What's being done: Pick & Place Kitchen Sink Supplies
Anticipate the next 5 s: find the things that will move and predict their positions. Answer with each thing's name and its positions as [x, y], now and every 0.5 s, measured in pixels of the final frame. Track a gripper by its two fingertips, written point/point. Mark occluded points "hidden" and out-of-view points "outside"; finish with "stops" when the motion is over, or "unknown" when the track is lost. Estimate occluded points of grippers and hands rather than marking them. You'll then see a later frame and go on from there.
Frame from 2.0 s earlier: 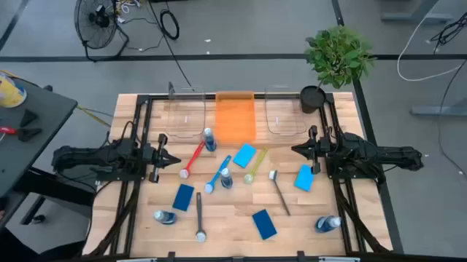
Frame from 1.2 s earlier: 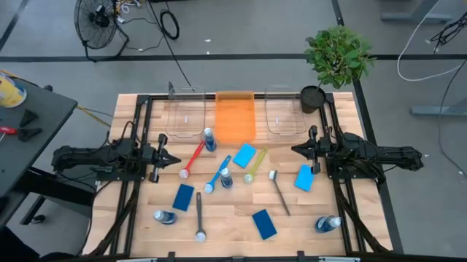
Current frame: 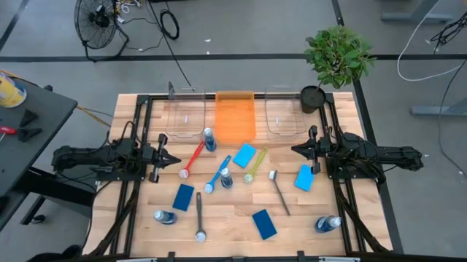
robot's left gripper: [181, 162]/[181, 162] [181, 162]/[181, 162] [181, 162]/[181, 162] [181, 162]/[181, 162] [181, 162]/[181, 162] [181, 162]/[181, 162] [181, 161]/[181, 161] [176, 158]/[176, 158] [165, 143]/[165, 143] [158, 135]/[158, 135] [153, 127]/[153, 127]
robot's right gripper: [291, 149]/[291, 148] [291, 149]/[291, 148] [291, 149]/[291, 148] [291, 149]/[291, 148] [291, 149]/[291, 148] [291, 149]/[291, 148] [291, 149]/[291, 148] [292, 148]/[292, 147] [304, 134]/[303, 133] [323, 115]/[323, 115] [318, 111]/[318, 111]

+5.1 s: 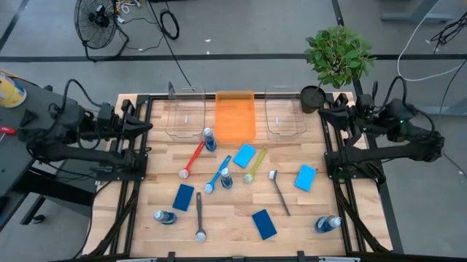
robot's left gripper: [154, 126]/[154, 126] [165, 128]/[165, 128] [177, 136]/[177, 136] [183, 159]/[183, 160] [177, 182]/[177, 182] [166, 203]/[166, 203] [163, 220]/[163, 220] [155, 234]/[155, 234] [151, 220]/[151, 220] [151, 218]/[150, 220] [155, 209]/[149, 226]
robot's right gripper: [316, 111]/[316, 111] [308, 114]/[308, 114] [304, 118]/[304, 118] [304, 118]/[304, 118] [303, 118]/[303, 118] [298, 120]/[298, 120] [296, 124]/[296, 124] [296, 124]/[296, 124] [293, 125]/[293, 125] [291, 126]/[291, 125] [288, 127]/[288, 126]

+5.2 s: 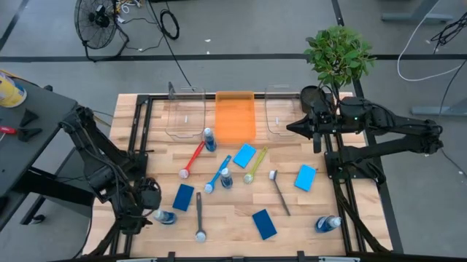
blue dish soap bottle: [166, 217] [166, 217] [166, 217] [167, 217] [168, 217] [168, 214] [177, 194] [191, 162] [193, 127] [186, 101] [184, 92]
robot's left gripper: [156, 207]/[150, 226] [160, 206]/[157, 224] [161, 207]/[158, 224] [162, 211]/[160, 221] [165, 210]/[164, 218] [162, 208]/[161, 216] [172, 189]/[172, 197] [181, 155]/[181, 162] [181, 120]/[185, 127] [173, 94]/[178, 99] [176, 89]/[181, 94]

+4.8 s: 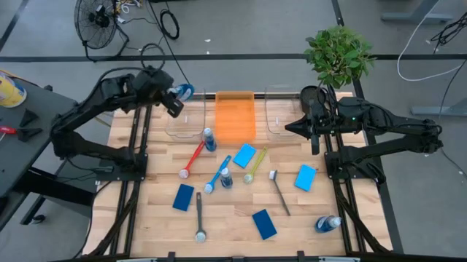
robot's left gripper: [173, 89]/[178, 94] [182, 88]/[186, 93] [182, 85]/[186, 89] [175, 87]/[180, 90] [177, 90]/[181, 93] [177, 88]/[182, 91] [177, 88]/[182, 91] [178, 90]/[183, 93] [176, 89]/[185, 94] [169, 88]/[181, 96] [169, 87]/[181, 93]

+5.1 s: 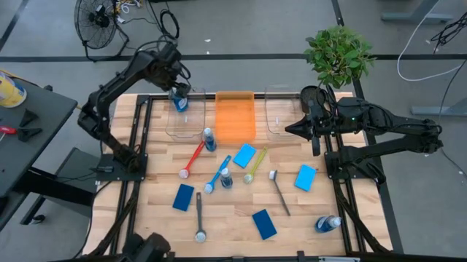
robot's left gripper: [172, 88]/[184, 94] [186, 98]/[194, 107] [200, 118]/[203, 132] [210, 123]/[205, 139] [215, 124]/[209, 138] [218, 129]/[211, 142] [215, 124]/[207, 137] [214, 125]/[206, 137] [213, 126]/[205, 138] stops

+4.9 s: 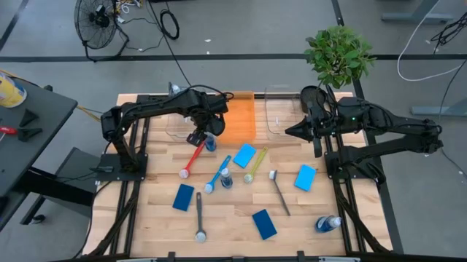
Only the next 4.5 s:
blue dish soap bottle: [209, 140] [209, 140] [209, 142] [209, 146] [208, 151] [208, 156] [209, 151] [212, 122] [209, 98] [202, 92]
robot's left gripper: [212, 128]/[207, 137] [212, 130]/[207, 136] [212, 132]/[208, 138] [212, 138]/[208, 143] [213, 146]/[209, 151] [211, 146]/[207, 151] [208, 139]/[205, 145] [210, 114]/[208, 121] [199, 85]/[199, 93] [192, 79]/[195, 85]

